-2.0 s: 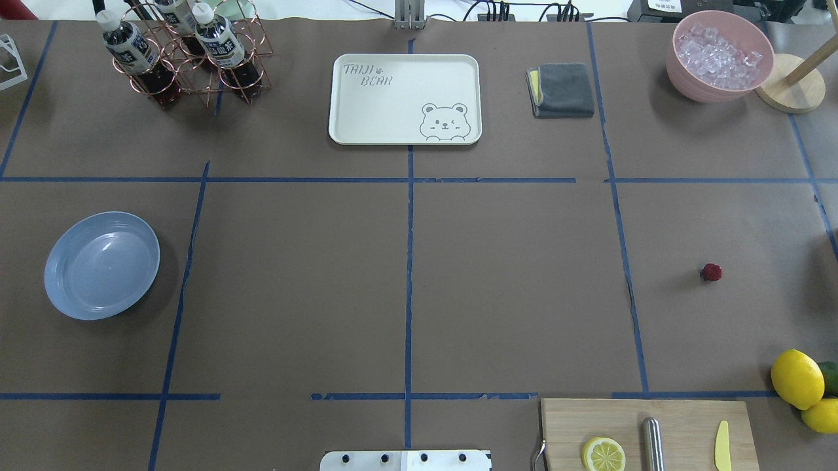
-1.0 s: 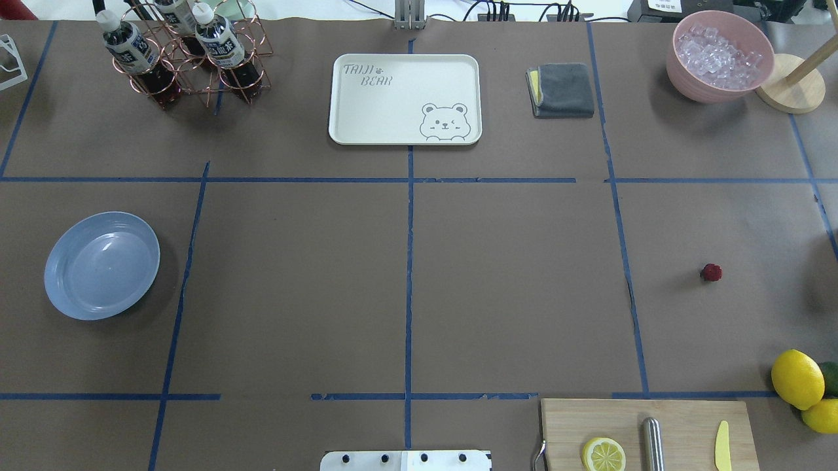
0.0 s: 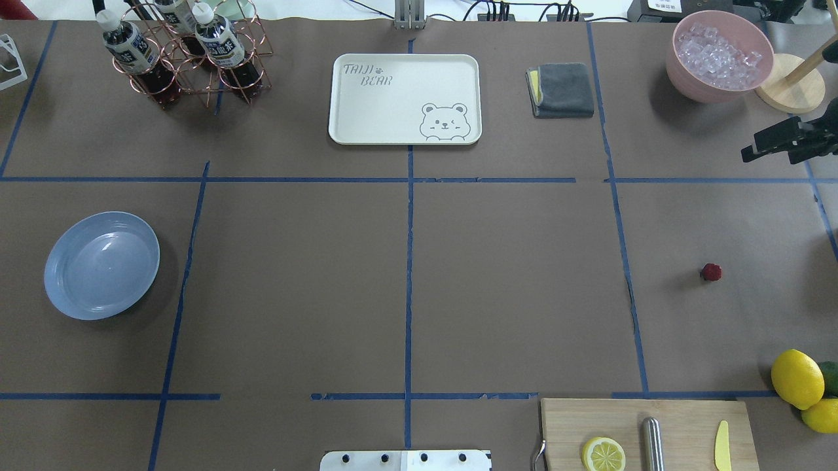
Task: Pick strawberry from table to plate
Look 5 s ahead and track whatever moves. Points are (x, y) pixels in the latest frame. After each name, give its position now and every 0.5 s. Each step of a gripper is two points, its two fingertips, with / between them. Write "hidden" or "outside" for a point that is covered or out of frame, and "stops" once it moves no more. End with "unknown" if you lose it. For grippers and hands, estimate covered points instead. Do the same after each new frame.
blue plate: (102, 266) (102, 266) (102, 266) (102, 266) (103, 265) (107, 259) (134, 246) (249, 201) (366, 223) (406, 254) (410, 261)
robot's left gripper: outside outside/(25, 213) (33, 248)/(73, 245) (39, 256)/(76, 253) (50, 258)/(69, 256) (60, 257)/(63, 257) (75, 243)/(77, 242) (196, 207)/(198, 206) (317, 243)/(319, 241) (353, 273)/(355, 272) (350, 282)/(366, 275)
robot's right gripper: (740, 160)/(785, 161) (734, 165)/(778, 166) (742, 171)/(787, 172) (744, 172)/(789, 173) (745, 173)/(790, 174) (745, 173)/(791, 174) (748, 176)/(794, 177) (752, 181)/(798, 182) (758, 193)/(804, 194) (756, 199)/(803, 199) (752, 204)/(799, 204)

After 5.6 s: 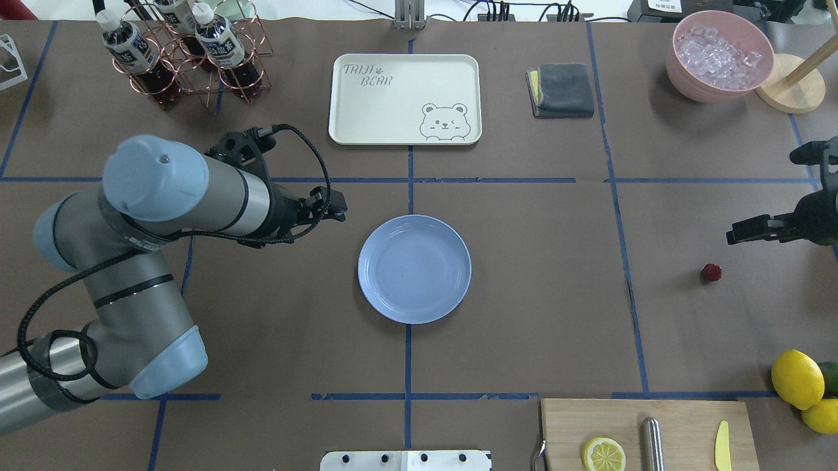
red strawberry: (711, 272) (711, 272) (711, 272) (705, 266) (698, 259) (691, 251) (592, 230) (474, 237) (415, 262) (411, 264) hidden
robot's left gripper: (293, 237)/(340, 218) (255, 206)/(305, 191) (224, 199)/(275, 187) (216, 202)/(267, 190) (215, 202)/(266, 190) (195, 180)/(247, 171) (105, 144)/(161, 147) outside/(58, 127) outside/(39, 122) stops
robot's right gripper: (730, 237)/(779, 235) (702, 262)/(750, 258) (692, 269)/(738, 265) (694, 271)/(733, 267) (702, 270)/(721, 268) (692, 257)/(709, 256) (593, 214)/(611, 213) (454, 236)/(473, 236) (407, 261)/(423, 260) stops

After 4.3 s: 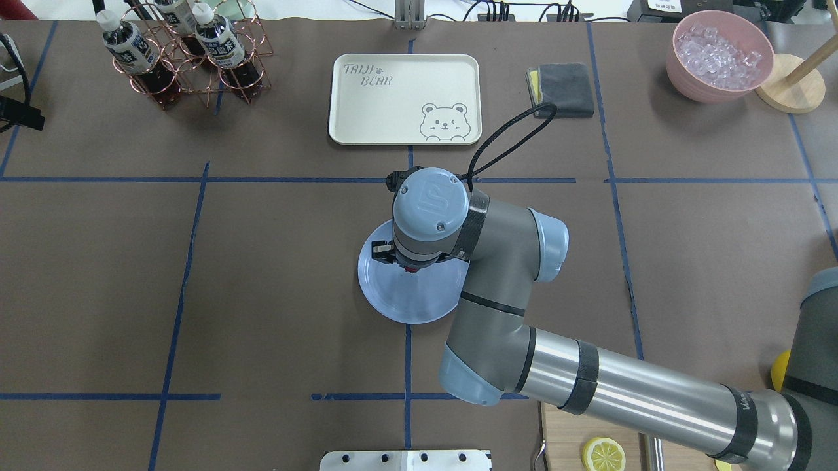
robot's left gripper: outside/(39, 123) outside/(38, 123) outside/(38, 123) outside/(27, 121) outside outside outside outside stops
robot's right gripper: (404, 261)/(420, 260) (405, 262)/(421, 262) (391, 263)/(434, 262) (408, 232)/(460, 231) (519, 161)/(575, 156) (707, 122)/(759, 110) outside outside outside outside outside

